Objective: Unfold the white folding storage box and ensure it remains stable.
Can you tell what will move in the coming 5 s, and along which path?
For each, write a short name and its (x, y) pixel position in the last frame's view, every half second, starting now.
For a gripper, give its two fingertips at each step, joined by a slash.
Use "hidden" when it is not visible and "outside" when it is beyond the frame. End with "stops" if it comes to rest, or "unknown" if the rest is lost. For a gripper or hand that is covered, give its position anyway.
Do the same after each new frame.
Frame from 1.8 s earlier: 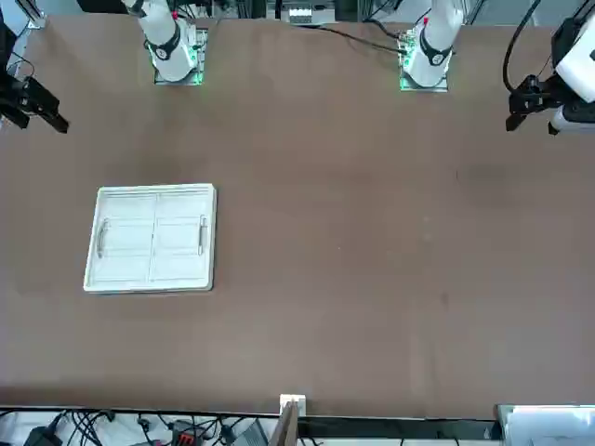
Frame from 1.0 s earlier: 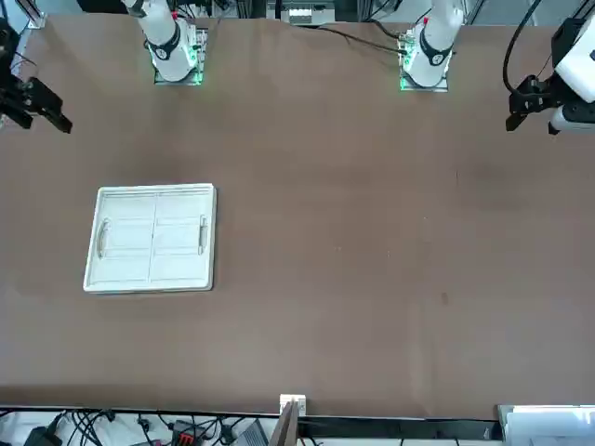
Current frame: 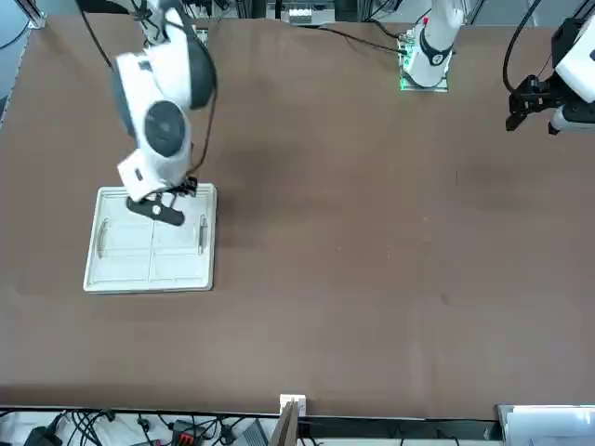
left gripper: (192, 193)/(160, 195) (193, 205)/(170, 196) (193, 217)/(180, 196) (203, 233)/(195, 217) (204, 240)/(198, 230) (204, 242)/(198, 233) (204, 242)/(198, 233) (204, 241)/(198, 233) (204, 241)/(198, 233) (203, 236)/(201, 232) (202, 234)/(201, 230)

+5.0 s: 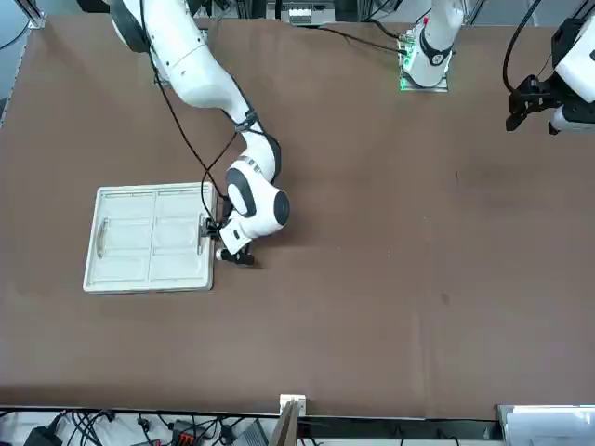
white folding storage box: (150, 238) (141, 230) (137, 225) (133, 220) (130, 217) (128, 218) stops
left gripper: (202, 234)/(201, 230) (196, 222)/(195, 218) (192, 214)/(191, 210) (188, 205)/(187, 201) (184, 200)/(183, 196) (182, 202)/(181, 198) (181, 204)/(180, 201) (181, 207)/(180, 203) (181, 207)/(180, 203) (182, 203)/(181, 200) (184, 200)/(181, 196)

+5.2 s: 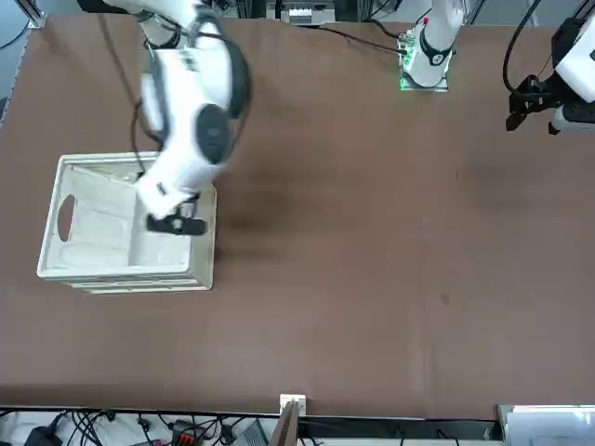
left gripper: (184, 198)/(181, 194) (142, 214)/(142, 210) (164, 225)/(164, 221) (179, 228)/(179, 224) (182, 227)/(182, 223) (173, 223)/(173, 219) (144, 216)/(144, 212) (109, 208)/(108, 205) (103, 206)/(102, 202) (106, 205)/(106, 202) (89, 178)/(89, 174)

